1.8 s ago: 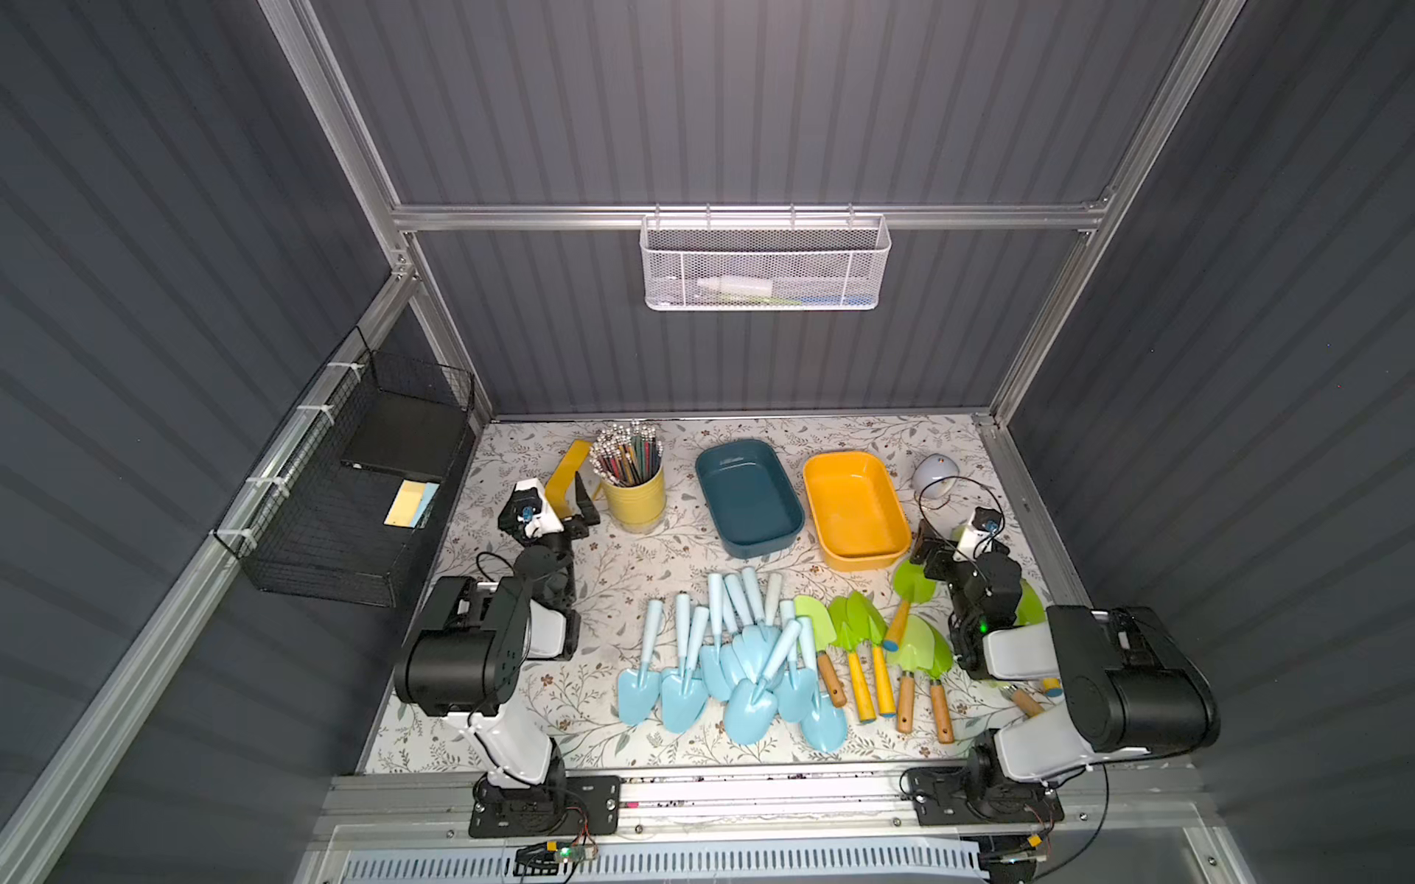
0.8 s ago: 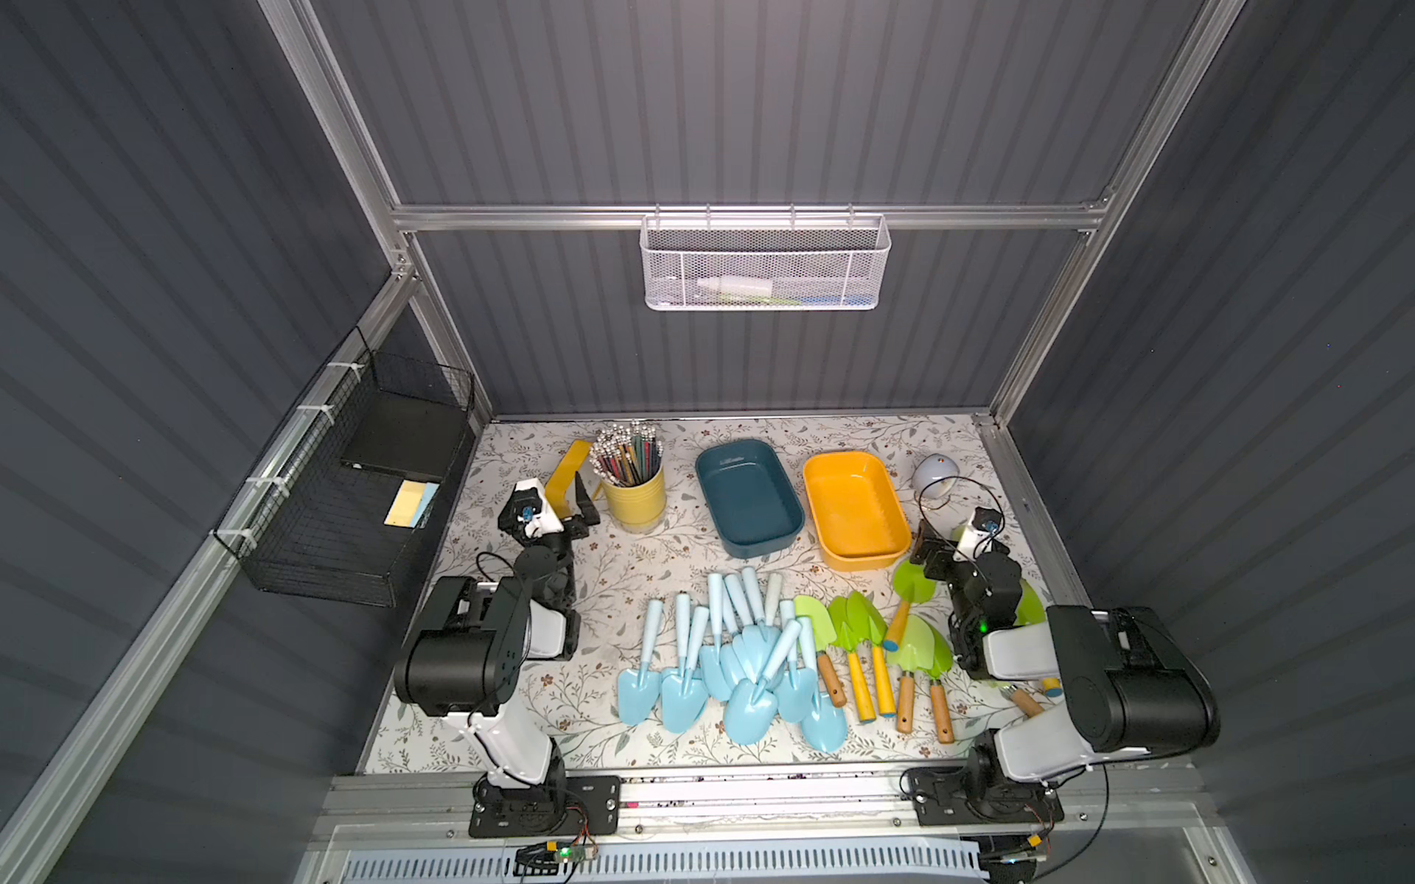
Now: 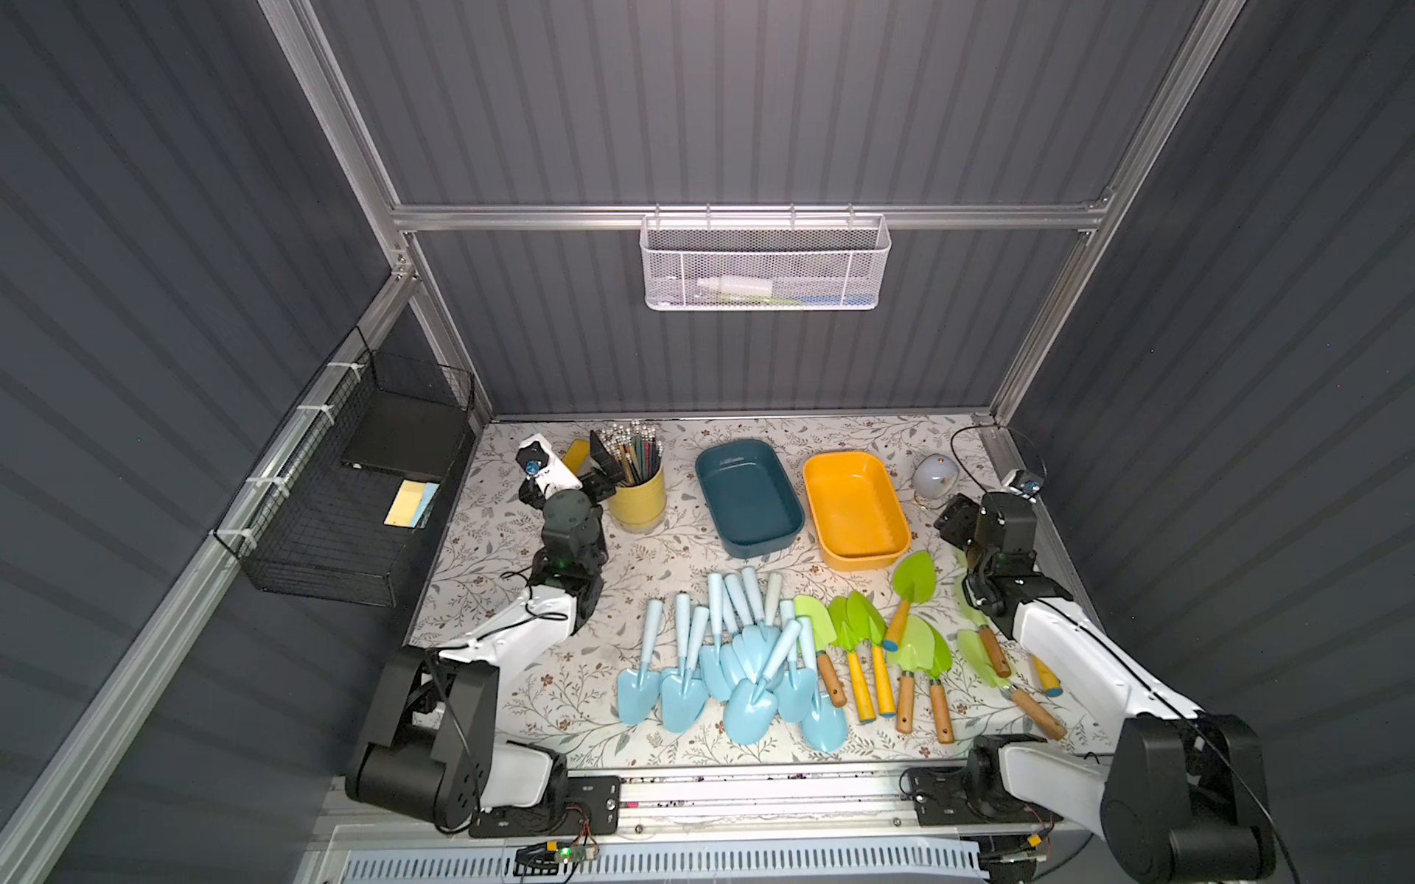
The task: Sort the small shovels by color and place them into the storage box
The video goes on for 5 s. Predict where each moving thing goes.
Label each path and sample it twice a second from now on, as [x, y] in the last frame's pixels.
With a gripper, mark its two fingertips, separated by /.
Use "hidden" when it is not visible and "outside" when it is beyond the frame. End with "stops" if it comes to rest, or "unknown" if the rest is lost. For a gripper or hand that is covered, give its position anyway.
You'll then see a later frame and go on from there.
green shovel with blue-tipped yellow handle: [906, 601] [906, 601] [907, 596] [912, 573] [905, 535] [870, 488] [862, 508] stops
robot's left gripper: [540, 460]/[591, 434] [631, 465]/[680, 450] [686, 464]/[734, 460] [690, 456]/[738, 451] [690, 457]/[738, 452] [692, 465]/[740, 460] [689, 478]/[739, 474] [702, 512]/[751, 517] [802, 585]/[853, 611] [780, 635]/[836, 654] [769, 642]/[814, 651]
robot's right gripper: [953, 498]/[990, 519] [890, 556]/[917, 571] [888, 604]/[911, 619] [894, 615]/[905, 624] [900, 537]/[912, 544] [854, 520]/[866, 520] [859, 530]/[871, 530] [856, 504]/[879, 506] [864, 478]/[883, 484] [856, 502]/[873, 508] [854, 502]/[870, 507]

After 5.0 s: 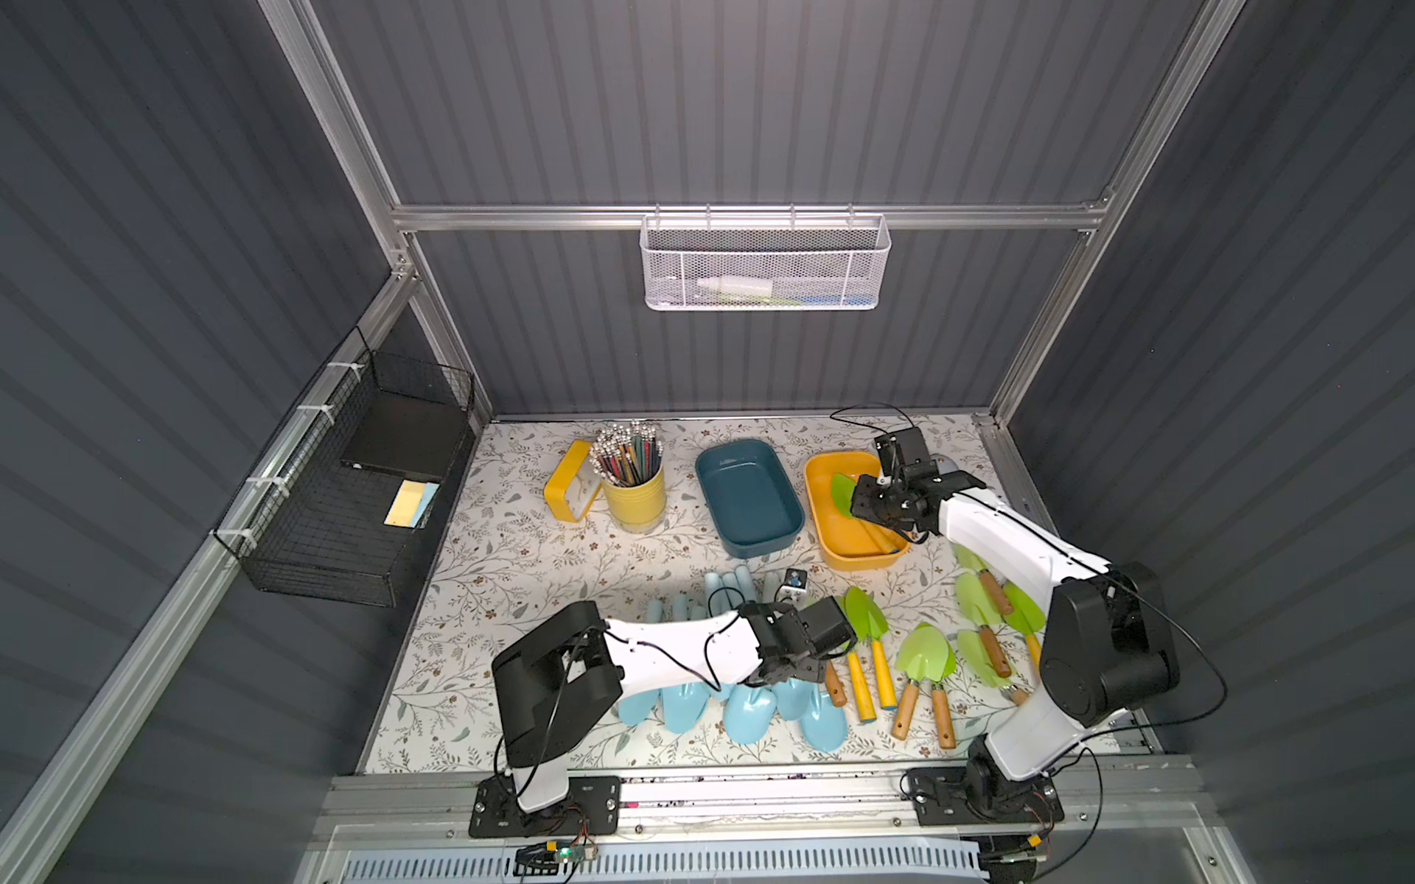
green shovel with yellow handle: [876, 643] [876, 643] [876, 643] [876, 643] [876, 643] [876, 643] [876, 643] [876, 643] [876, 643] [877, 642] [901, 600]
light blue shovel: [761, 687] [761, 688] [777, 688] [821, 629] [802, 581] [783, 533] [767, 499] [760, 507] stops
robot's left gripper: [768, 643]/[812, 652] [767, 655]/[793, 661] [776, 654]/[785, 656] [821, 574]/[832, 575] [749, 439]/[759, 438] [752, 454]/[761, 454] [761, 467]/[769, 466] [751, 481]/[778, 476] [751, 448]/[783, 441] [751, 438]/[786, 430] [749, 435]/[785, 426]
robot's right gripper: [854, 502]/[870, 507] [854, 505]/[868, 510] [856, 505]/[871, 510] [858, 503]/[873, 509] [865, 496]/[880, 502] [865, 498]/[880, 504] [869, 526]/[886, 532] [872, 562]/[891, 568] [876, 635]/[897, 642] [872, 669]/[889, 675] [896, 641]/[909, 646]

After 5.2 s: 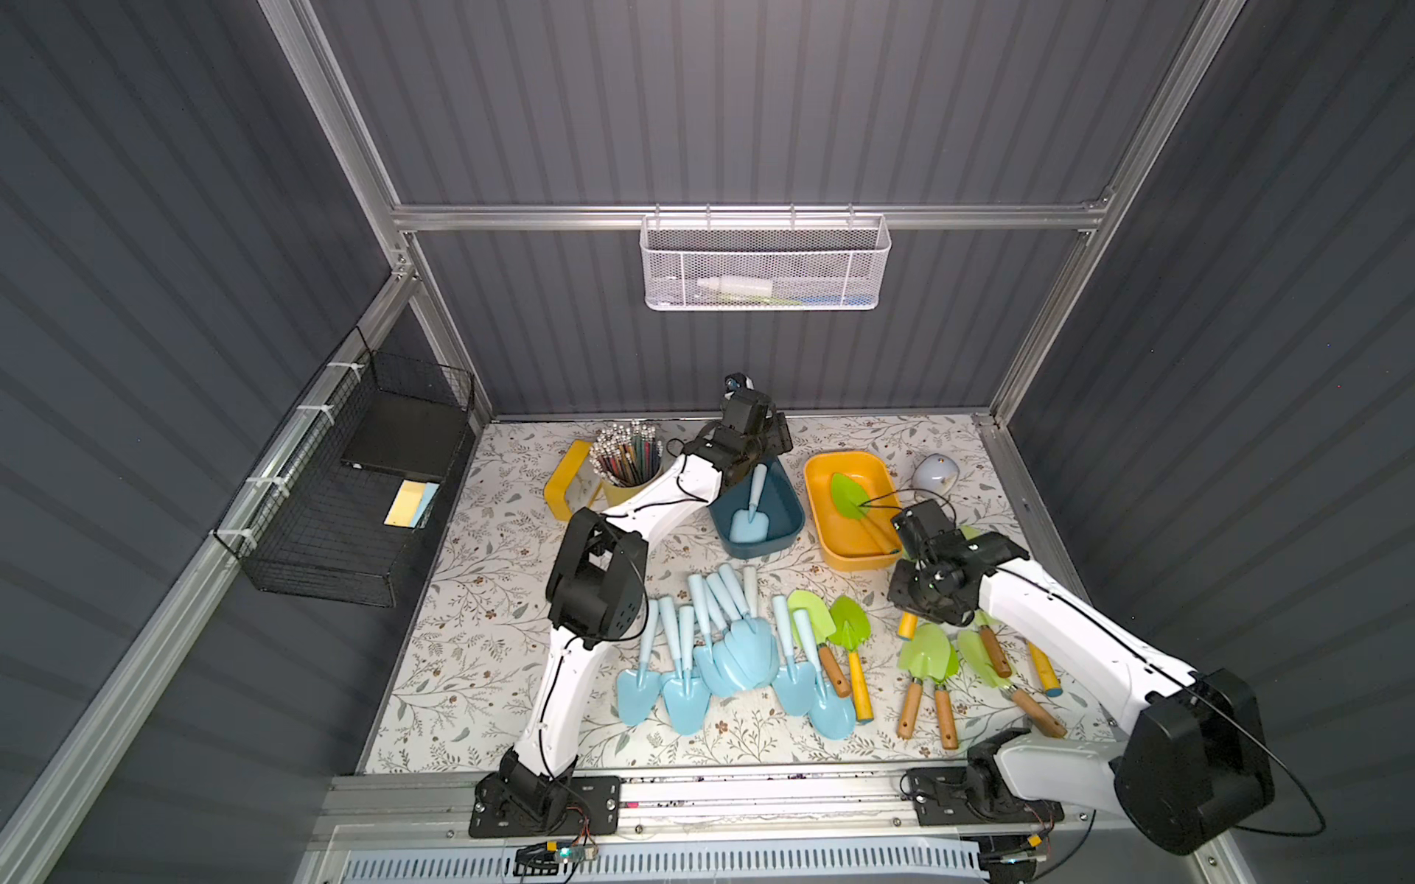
green shovel with yellow handle: [913, 579] [858, 484] [847, 508] stops
robot's left gripper: [750, 434]/[786, 425] [738, 474]/[774, 465] [728, 465]/[766, 455] [710, 491]/[750, 483] [685, 529]/[729, 519] [634, 597]/[679, 581] [632, 628]/[672, 613] [669, 639]/[704, 626] [674, 625]/[707, 612] [682, 630]/[711, 620] [682, 643]/[704, 636]
robot's right gripper: [904, 600]/[918, 605] [855, 496]/[866, 498] [841, 518]/[852, 520] [842, 518]/[860, 522] [842, 505]/[860, 509] [831, 511]/[848, 515] [825, 511]/[841, 516] [826, 517]/[840, 521] stops

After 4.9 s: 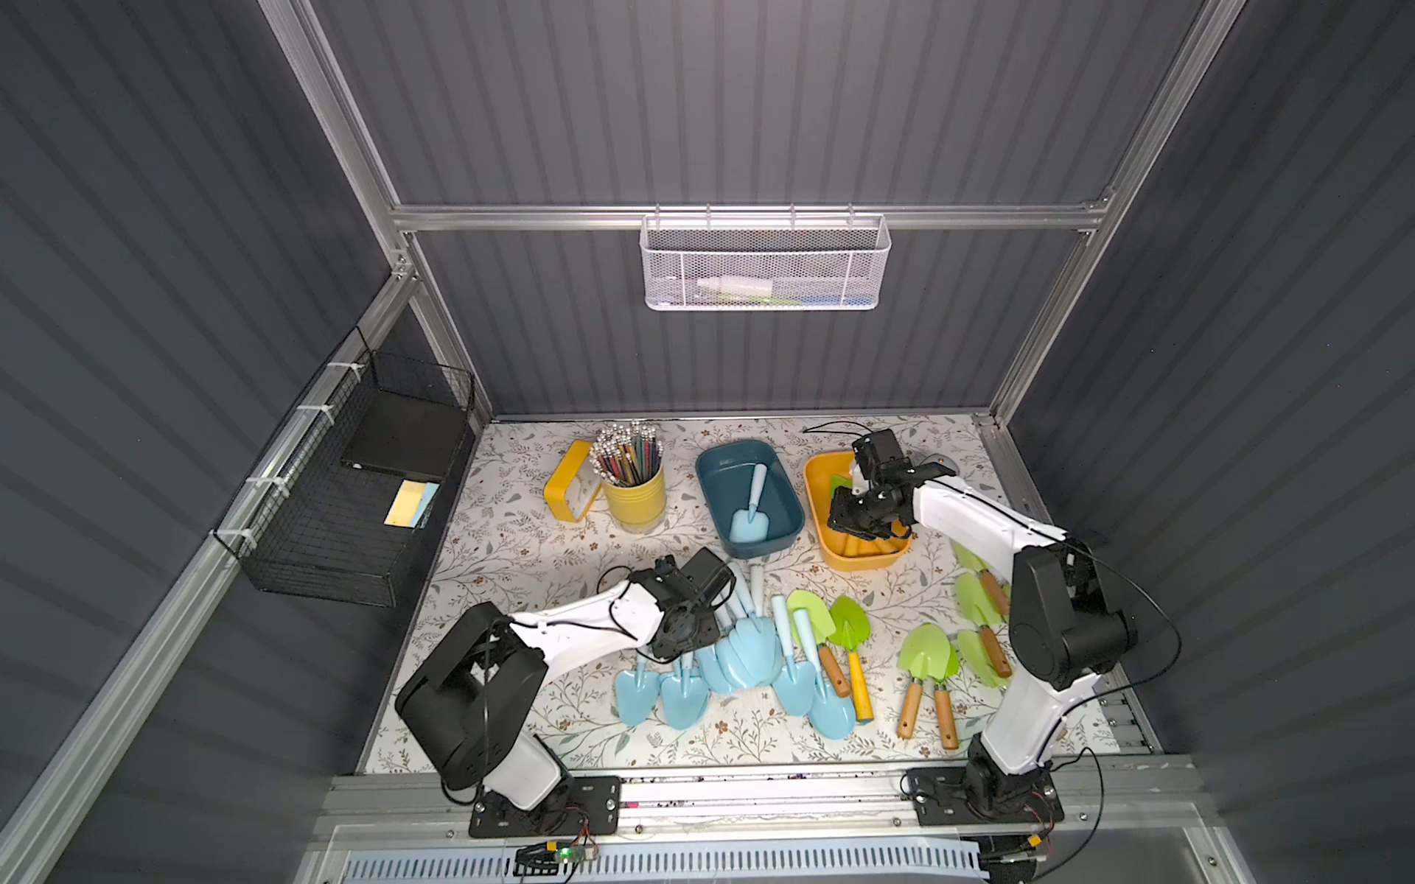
green shovel with yellow handle: [853, 654] [854, 654] [858, 654] [858, 654] [858, 654] [858, 654] [858, 654] [860, 654] [878, 634] [889, 543] [872, 524]
light blue shovel: [685, 674] [702, 654] [751, 529] [718, 486] [734, 508] stops
robot's left gripper: [682, 642]/[704, 634] [689, 626]/[698, 623] [742, 489]/[752, 487] [704, 450]/[713, 448] [720, 479]/[733, 477] [721, 469]/[749, 463] [728, 450]/[757, 442] [731, 439]/[760, 432] [736, 429]/[765, 421] [730, 445]/[760, 438] [724, 464]/[754, 457]
robot's right gripper: [827, 523]/[840, 527] [826, 523]/[838, 527] [822, 519]/[834, 524] [831, 510]/[843, 514] [836, 525]/[849, 529] [848, 556]/[865, 562] [854, 653]/[874, 658] [851, 668]/[866, 672] [876, 652]/[888, 655] [870, 524]/[881, 527] [843, 507]/[853, 510]

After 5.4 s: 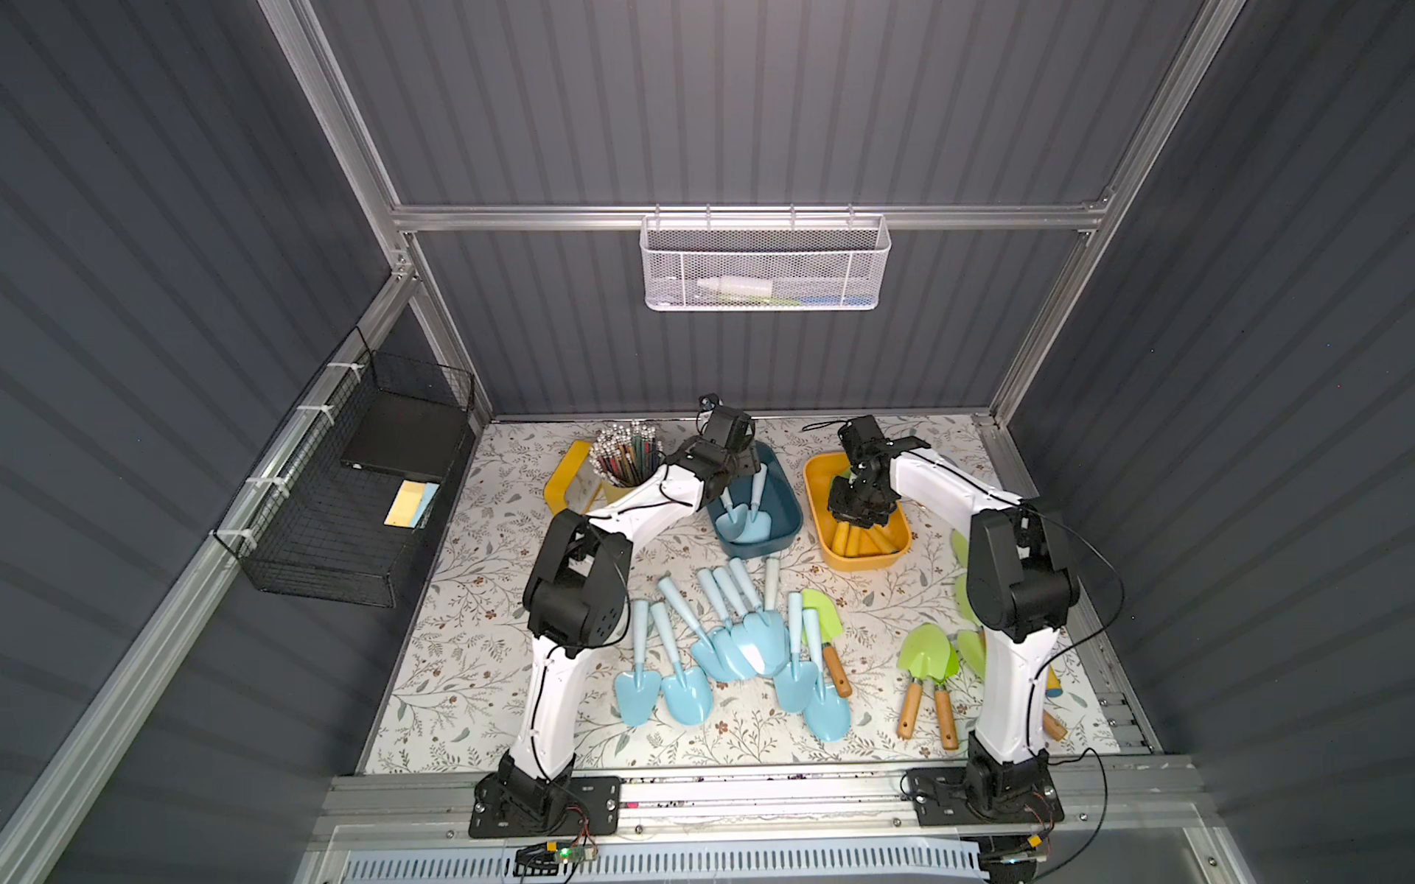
light blue shovel: [703, 636] [703, 636] [703, 636] [703, 636] [703, 637] [702, 637] [709, 623] [706, 588] [736, 516] [732, 482] [734, 504]
robot's left gripper: [716, 457]/[749, 449] [703, 484]/[739, 474] [688, 544]/[725, 529] [700, 609]/[737, 591] [685, 617]/[721, 592] [688, 628]/[720, 606] [697, 609]/[706, 604] [688, 560]/[698, 557] [713, 491]/[723, 488] [719, 438]/[729, 436] [719, 473]/[728, 472]

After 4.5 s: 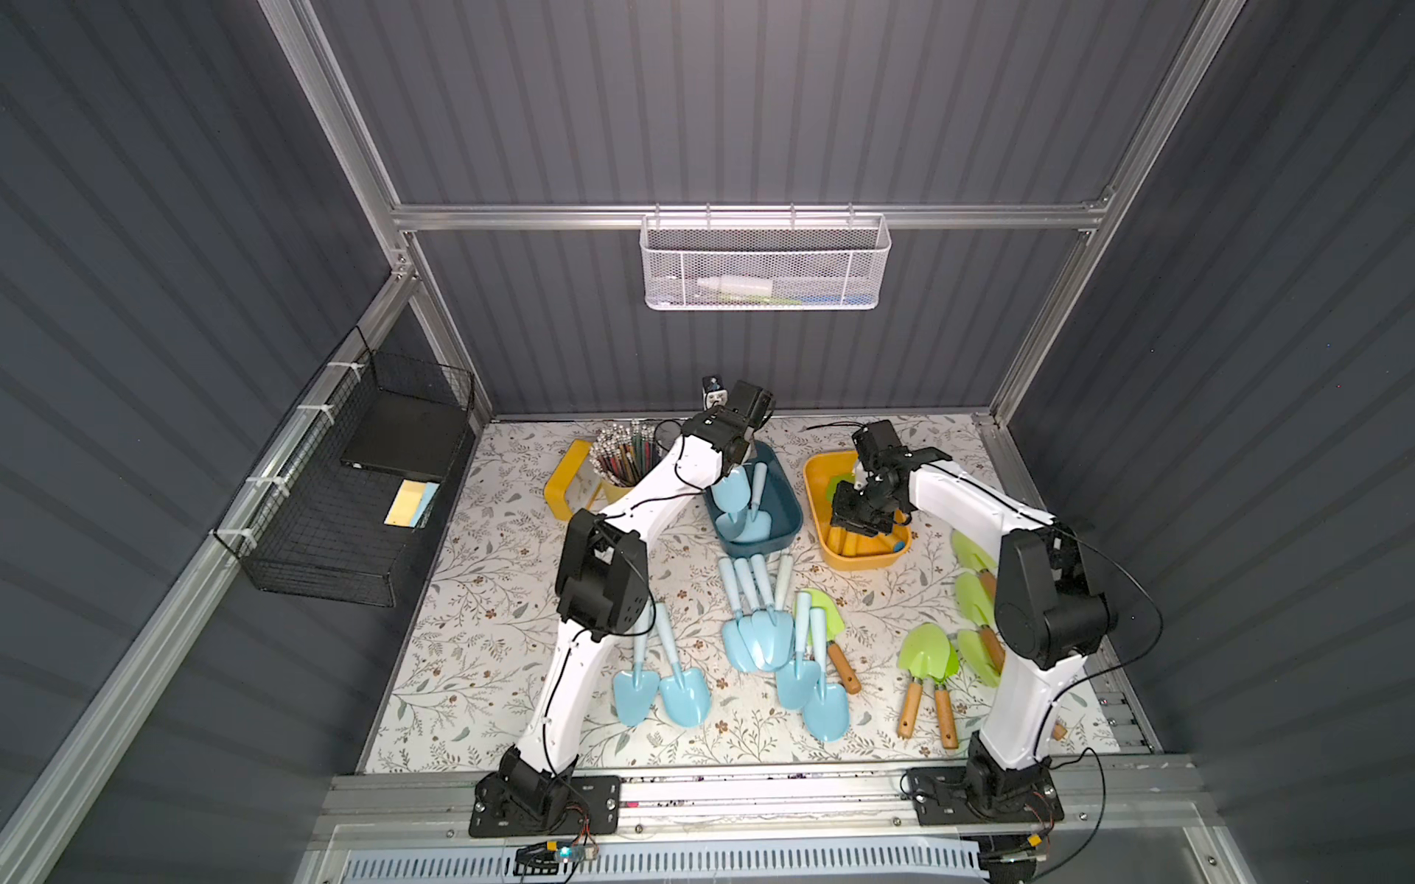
green shovel with wooden handle: [831, 636] [831, 636] [831, 636] [831, 636] [831, 636] [836, 635] [847, 634] [895, 618] [899, 522] [866, 499] [865, 508]
light blue shovel: [732, 480] [734, 506] stops
robot's left gripper: [717, 443]/[726, 441] [719, 476]/[728, 475] [710, 474]/[746, 467] [722, 436]/[760, 421] [726, 424]/[767, 408] [727, 417]/[769, 402] [733, 427]/[775, 413] [738, 416]/[780, 401] [738, 421]/[781, 407] [731, 446]/[773, 434] [726, 449]/[772, 436]
robot's right gripper: [831, 522]/[844, 527] [832, 524]/[845, 529] [832, 527]/[846, 532] [851, 555]/[867, 560] [835, 664]/[853, 665] [836, 676]/[849, 678] [847, 673]/[861, 676] [889, 659]/[902, 663] [901, 548]/[914, 553] [851, 523]/[862, 527] [854, 528]/[873, 533]

